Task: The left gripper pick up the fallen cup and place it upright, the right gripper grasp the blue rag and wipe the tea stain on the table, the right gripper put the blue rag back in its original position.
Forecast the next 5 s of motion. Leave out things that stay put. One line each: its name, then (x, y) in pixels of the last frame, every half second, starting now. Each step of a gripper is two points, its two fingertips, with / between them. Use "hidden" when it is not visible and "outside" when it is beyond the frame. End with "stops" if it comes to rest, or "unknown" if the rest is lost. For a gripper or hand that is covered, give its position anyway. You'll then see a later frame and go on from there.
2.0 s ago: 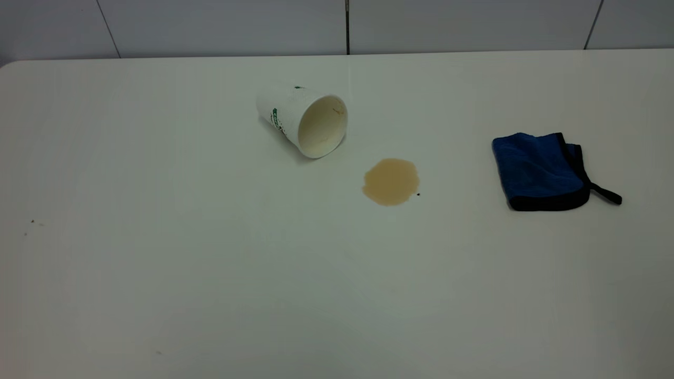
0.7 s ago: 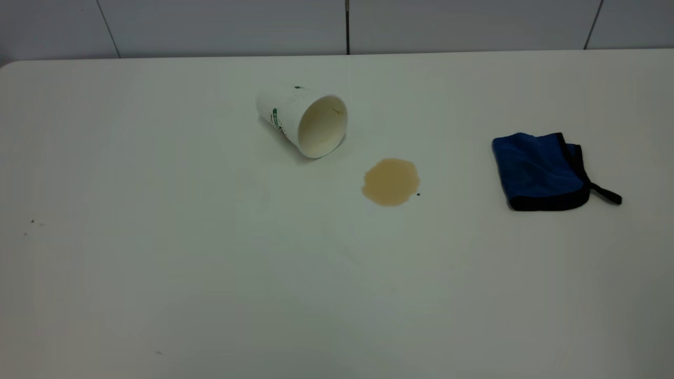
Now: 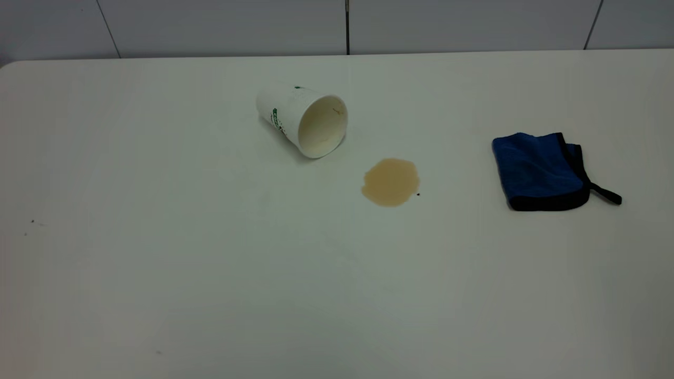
white paper cup: (303, 121) (303, 121) (303, 121) (303, 121) (303, 121) (303, 118) (302, 115) (298, 108) (290, 100) (285, 115) (285, 124)
robot's left gripper: outside outside (136, 47)/(179, 66) (328, 97)/(359, 121) (308, 66)/(336, 99) (307, 89)/(333, 122) (292, 85)/(317, 115) (284, 85)/(285, 86) (269, 86)/(270, 86) (264, 117)/(265, 118) (264, 122)/(273, 125)

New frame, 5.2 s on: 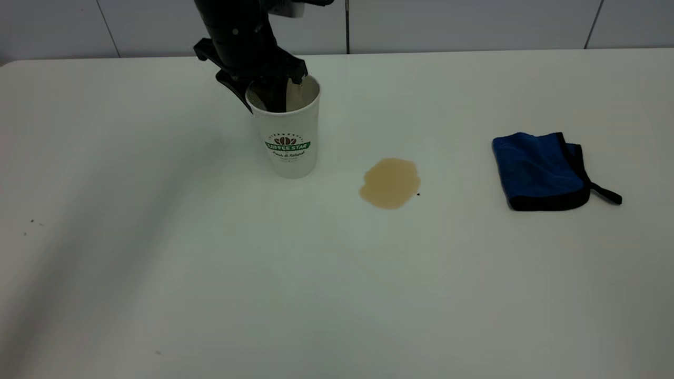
robot's left gripper: (262, 112)/(280, 118) (261, 24)/(289, 29) outside outside outside outside outside outside outside stops

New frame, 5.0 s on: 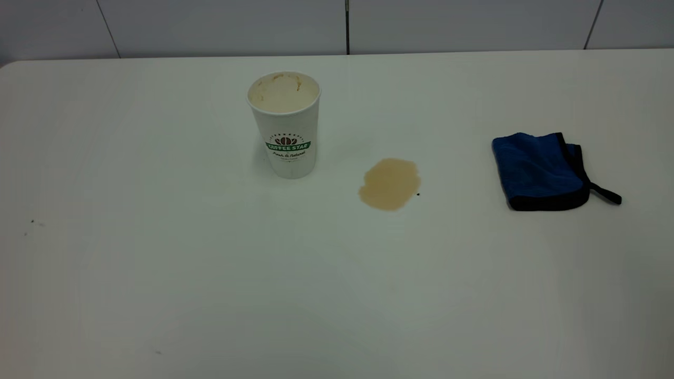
blue rag with black trim: (543, 173) (543, 173) (543, 173) (543, 172) (516, 162) (426, 167) (387, 221) (424, 185) (485, 173) (546, 175) (546, 175)
robot's right gripper: outside (666, 123)/outside (561, 160)/(595, 138) (533, 169)/(559, 148) (519, 165)/(523, 162) (413, 151)/(414, 150) (359, 217)/(360, 215) (421, 189)/(423, 187) (497, 153)/(499, 152) (537, 167)/(545, 163) (555, 61)/(598, 50)

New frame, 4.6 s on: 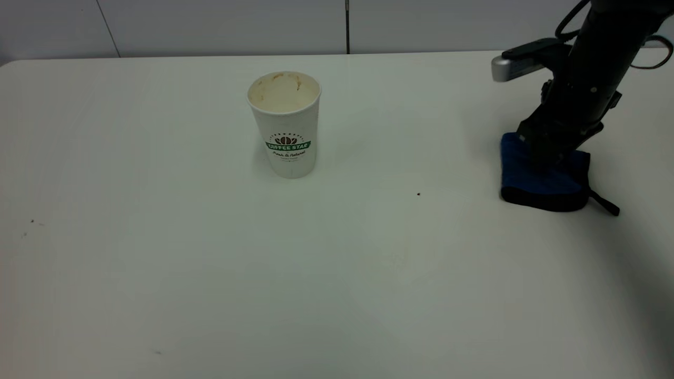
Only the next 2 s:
robot's right gripper: (536, 163)/(552, 156) (574, 30)/(619, 20) outside outside outside

